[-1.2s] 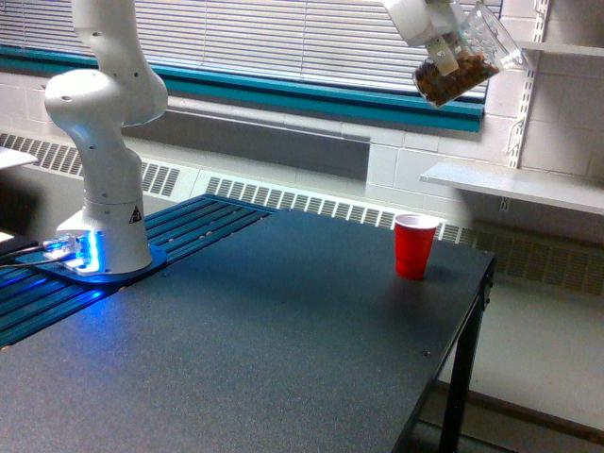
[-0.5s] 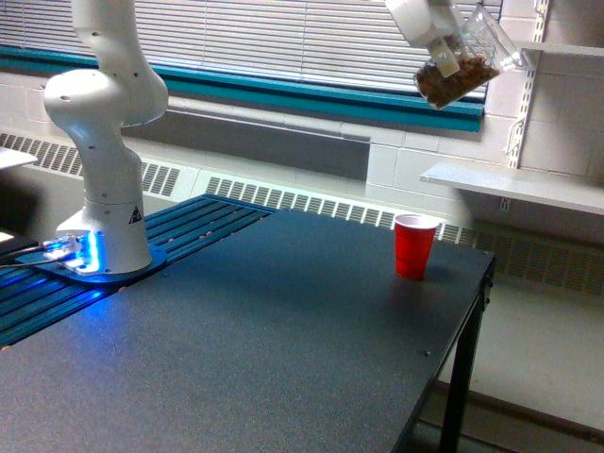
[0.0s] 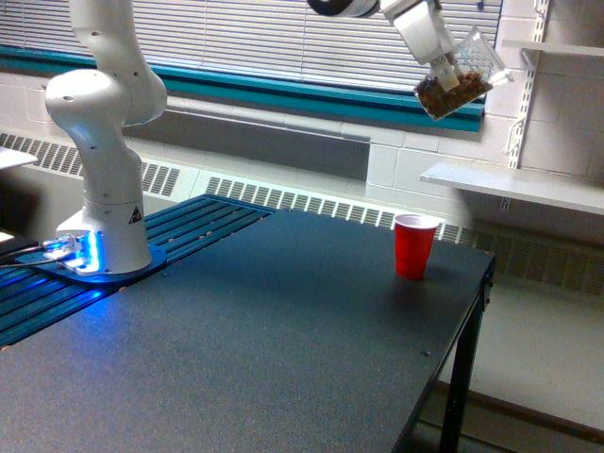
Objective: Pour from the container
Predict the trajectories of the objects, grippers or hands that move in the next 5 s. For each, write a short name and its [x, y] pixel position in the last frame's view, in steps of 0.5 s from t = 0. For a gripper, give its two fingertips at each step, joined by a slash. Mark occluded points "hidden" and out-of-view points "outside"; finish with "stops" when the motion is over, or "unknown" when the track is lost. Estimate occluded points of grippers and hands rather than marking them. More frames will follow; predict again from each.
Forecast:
clear plastic container: [461, 76] [445, 93] [423, 125] [408, 155] [398, 173] [392, 184] [392, 192] [389, 195] [388, 193] [389, 190] [390, 187]
brown beans: [449, 95] [436, 110] [413, 139] [397, 169] [387, 186] [381, 196] [381, 201] [379, 203] [378, 202] [382, 201] [386, 200]
gripper: [458, 89]/[458, 89] [441, 104]/[441, 104] [417, 133]/[416, 132] [401, 167]/[399, 166] [392, 180]/[390, 179] [384, 192]/[382, 191] [388, 196]/[386, 196] [384, 199]/[382, 199] [383, 198]/[381, 198] [385, 194]/[382, 194] [385, 190]/[382, 190]

